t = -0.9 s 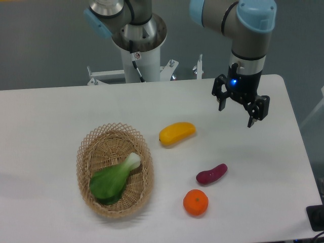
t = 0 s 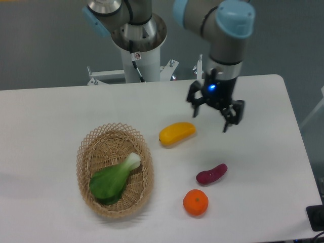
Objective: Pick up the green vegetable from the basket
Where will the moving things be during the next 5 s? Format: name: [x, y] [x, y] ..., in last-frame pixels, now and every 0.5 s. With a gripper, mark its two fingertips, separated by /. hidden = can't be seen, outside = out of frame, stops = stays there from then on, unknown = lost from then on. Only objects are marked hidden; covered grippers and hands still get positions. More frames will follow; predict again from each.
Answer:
green bok choy: [113, 181] [113, 181] [113, 181] [113, 181] [113, 181] [113, 181] [114, 183] [114, 186] [123, 189] [172, 171] [207, 153]
gripper: [225, 129]/[197, 116] [175, 150]/[148, 138] [145, 165]/[121, 151] [138, 167]/[115, 153] [135, 170]/[114, 156] [137, 172]/[116, 157] [134, 171]/[126, 165] [133, 171]/[126, 166] [141, 176]/[134, 171] [191, 157]/[183, 153] [231, 138]/[223, 133]

